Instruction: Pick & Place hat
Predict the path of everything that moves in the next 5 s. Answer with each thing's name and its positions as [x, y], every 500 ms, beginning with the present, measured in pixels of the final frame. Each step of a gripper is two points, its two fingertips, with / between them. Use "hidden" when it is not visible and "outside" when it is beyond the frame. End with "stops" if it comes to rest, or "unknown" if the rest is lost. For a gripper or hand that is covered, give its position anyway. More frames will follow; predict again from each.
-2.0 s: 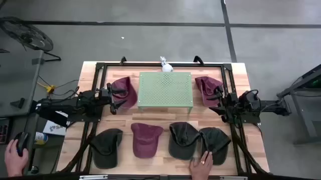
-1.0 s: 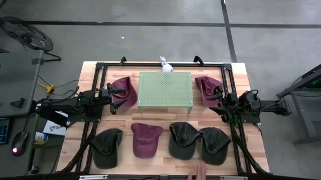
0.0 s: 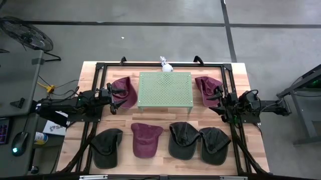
robot's right gripper: [209, 107]/[207, 99] [209, 107]/[207, 99] [210, 100]/[208, 92] [196, 90]/[198, 82] [187, 96]/[188, 88] [200, 79]/[205, 73] [207, 86]/[213, 82] [205, 94]/[212, 90] [201, 98]/[209, 94] [200, 98]/[207, 95] [203, 98]/[205, 96]

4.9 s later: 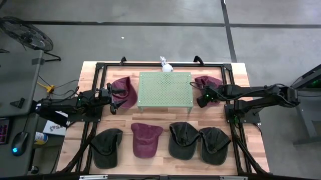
maroon cap: [209, 90] [206, 89] [210, 74] [208, 72] [203, 77] [198, 83] [197, 86] [195, 86] [191, 87] [184, 86] [179, 86]
robot's left gripper: [126, 91]/[128, 100] [126, 91]/[128, 100] [126, 91]/[128, 100] [126, 91]/[128, 100] [126, 91]/[128, 100] [126, 91]/[128, 100] [126, 91]/[128, 100] [126, 92]/[126, 102] [122, 91]/[121, 102] [138, 85]/[139, 97] [161, 77]/[162, 89]
robot's right gripper: [202, 98]/[205, 96] [207, 94]/[207, 94] [215, 82]/[215, 82] [208, 81]/[209, 81] [203, 88]/[203, 88] [206, 99]/[206, 98] [204, 99]/[204, 99] [200, 98]/[200, 98] [198, 98]/[198, 98] [193, 96]/[193, 95] [189, 97]/[189, 97]

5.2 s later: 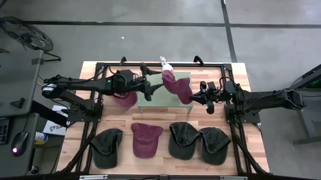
robot's left gripper: [162, 73]/[164, 84] [165, 76]/[165, 88] [164, 77]/[164, 82] [163, 77]/[164, 79] [163, 73]/[163, 75] [167, 71]/[168, 73] [176, 70]/[177, 72] [177, 72]/[177, 74] [180, 72]/[180, 74] [182, 70]/[182, 72] [183, 68]/[183, 70]
robot's right gripper: [189, 97]/[189, 97] [188, 96]/[188, 96] [188, 96]/[188, 96] [189, 97]/[188, 96] [190, 94]/[190, 92] [195, 91]/[195, 87] [199, 84]/[200, 80] [200, 82]/[201, 79] [196, 86]/[197, 82] stops

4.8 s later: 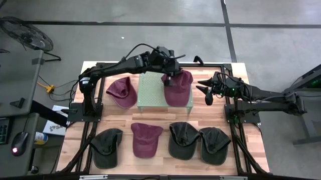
robot's left gripper: [182, 69]/[182, 71] [182, 67]/[182, 69] [180, 64]/[181, 70] [158, 63]/[158, 70] [135, 74]/[136, 81] [132, 80]/[133, 86] [135, 79]/[137, 85] [139, 81]/[140, 87] [134, 77]/[136, 83] [127, 75]/[129, 81] [125, 77]/[127, 83]
robot's right gripper: [195, 86]/[197, 82] [196, 86]/[197, 82] [196, 86]/[197, 83] [196, 87]/[198, 83] [196, 88]/[198, 84] [198, 96]/[200, 93] [206, 111]/[208, 109] [206, 127]/[207, 125] [206, 137]/[208, 134] [201, 142]/[203, 139] [197, 146]/[200, 143]

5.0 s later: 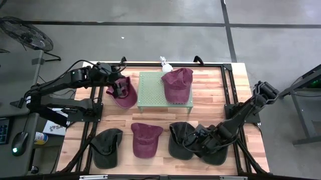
black cap: [215, 145] [215, 145] [215, 145] [215, 146] [216, 146] [217, 145] [221, 142] [211, 132] [187, 122] [167, 113] [151, 103]
robot's left gripper: [125, 77]/[127, 83] [126, 79]/[128, 85] [126, 80]/[128, 85] [124, 81]/[126, 87] [123, 82]/[125, 88] [123, 82]/[125, 88] [123, 82]/[125, 88] [123, 82]/[125, 88] [128, 83]/[129, 89] [135, 89]/[133, 96] [133, 90]/[130, 98]
robot's right gripper: [197, 146]/[200, 143] [204, 142]/[208, 139] [203, 142]/[206, 139] [199, 143]/[206, 137] [200, 144]/[207, 139] [203, 145]/[208, 141] [207, 143]/[207, 143] [210, 136]/[211, 135] [192, 132]/[193, 132] [176, 129]/[176, 128] [159, 118]/[160, 117]

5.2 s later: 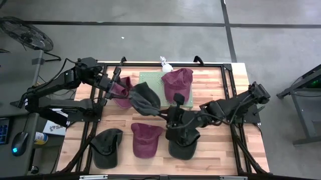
black cap: [145, 100] [142, 97] [139, 99] [135, 102] [140, 98] [144, 94] [148, 91] [149, 89] [151, 87] stops
robot's left gripper: [131, 90]/[127, 98] [132, 91]/[128, 98] [131, 93]/[131, 93] [133, 88]/[133, 88] [141, 80]/[141, 80] [144, 75]/[144, 75] [145, 75]/[146, 75] [148, 71]/[148, 71] [149, 72]/[149, 72] [153, 70]/[153, 70] [153, 73]/[154, 74]
robot's right gripper: [157, 114]/[157, 113] [154, 109]/[154, 109] [154, 104]/[154, 103] [155, 101]/[157, 95] [165, 91]/[168, 86] [173, 89]/[176, 84] [174, 89]/[177, 84] [173, 90]/[176, 85] stops

